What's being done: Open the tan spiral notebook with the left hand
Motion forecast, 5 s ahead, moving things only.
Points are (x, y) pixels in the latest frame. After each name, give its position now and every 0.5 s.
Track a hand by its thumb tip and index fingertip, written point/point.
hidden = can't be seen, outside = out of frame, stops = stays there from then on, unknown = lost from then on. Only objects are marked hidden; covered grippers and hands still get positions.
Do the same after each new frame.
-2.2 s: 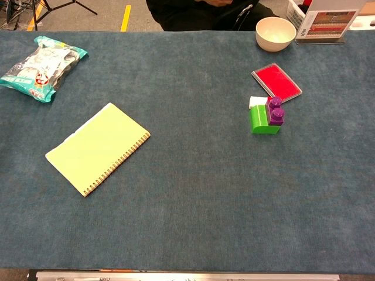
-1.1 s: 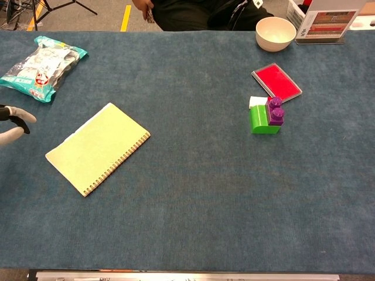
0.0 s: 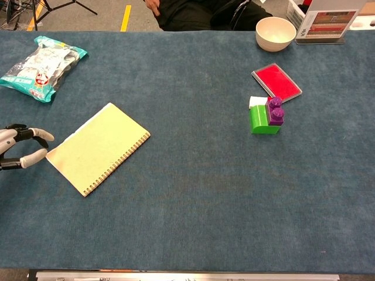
tan spiral notebook: (98, 149) (98, 149) (115, 149) (119, 149) (119, 149) (119, 149) (119, 149) (119, 149) (105, 150) (97, 149) (97, 149)
white and black robot left hand: (46, 151)/(53, 139) (47, 160)/(54, 149) (63, 173)/(74, 160) (66, 140)/(77, 115) (114, 146)/(133, 121) (152, 158)/(167, 139) (163, 160)/(173, 143) (160, 155)/(165, 140) (142, 143)/(145, 131) (127, 136)/(129, 122) (83, 132)/(111, 112)

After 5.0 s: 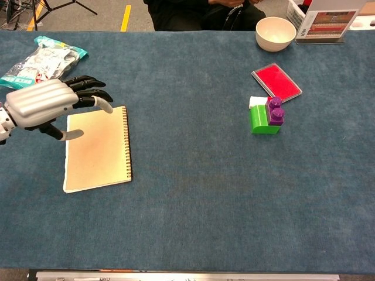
tan spiral notebook: (97, 149) (97, 149) (97, 149) (97, 149) (99, 149) (102, 149) (105, 148) (117, 148) (130, 146) (137, 147) (137, 147)
white and black robot left hand: (83, 132)/(111, 112) (63, 141)/(91, 121) (61, 148)/(87, 130) (64, 150)/(89, 132) (69, 151)/(95, 133) (73, 152)/(98, 134) (76, 152)/(102, 134) (87, 154)/(111, 134) (103, 149)/(122, 133) (114, 144)/(127, 137) (115, 140)/(123, 141)

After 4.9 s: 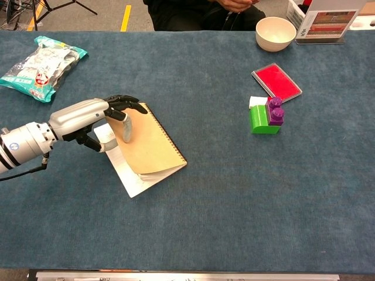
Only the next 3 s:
tan spiral notebook: (139, 148) (125, 146) (83, 135) (81, 140) (94, 146) (108, 154) (121, 159)
white and black robot left hand: (119, 140)/(127, 141) (99, 139)/(107, 139) (53, 127)/(62, 125) (73, 117)/(79, 119) (114, 125)/(121, 128) (145, 145)/(162, 142) (158, 145)/(186, 109)

